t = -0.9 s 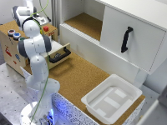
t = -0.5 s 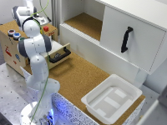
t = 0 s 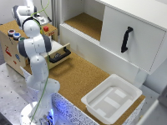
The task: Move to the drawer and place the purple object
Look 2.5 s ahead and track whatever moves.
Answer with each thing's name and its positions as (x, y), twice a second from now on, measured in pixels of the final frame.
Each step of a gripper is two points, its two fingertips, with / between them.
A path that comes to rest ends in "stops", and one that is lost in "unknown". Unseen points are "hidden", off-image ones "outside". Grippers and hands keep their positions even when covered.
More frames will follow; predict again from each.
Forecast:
gripper: (33, 30)/(30, 31) (37, 29)/(34, 30) (42, 38)/(38, 38) (43, 47)/(40, 48) (41, 49)/(39, 50) (43, 48)/(39, 50)

